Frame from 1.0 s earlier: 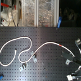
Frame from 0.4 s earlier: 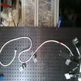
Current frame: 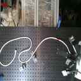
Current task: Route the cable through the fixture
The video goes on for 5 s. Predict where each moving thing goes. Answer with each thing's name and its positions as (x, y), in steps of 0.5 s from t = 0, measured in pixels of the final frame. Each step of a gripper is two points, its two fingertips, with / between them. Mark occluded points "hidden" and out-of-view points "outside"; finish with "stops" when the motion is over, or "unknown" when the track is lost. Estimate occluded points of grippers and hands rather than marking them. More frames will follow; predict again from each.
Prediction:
robot's right gripper: (71, 56)/(72, 55) (68, 57)/(68, 56) (66, 57)/(66, 56) (66, 57)/(66, 56) (64, 56)/(65, 55) (63, 57)/(63, 56) (63, 57)/(63, 56) (62, 58)/(62, 57) (63, 59)/(63, 58) (65, 59)/(66, 58) (66, 57)/(66, 57)

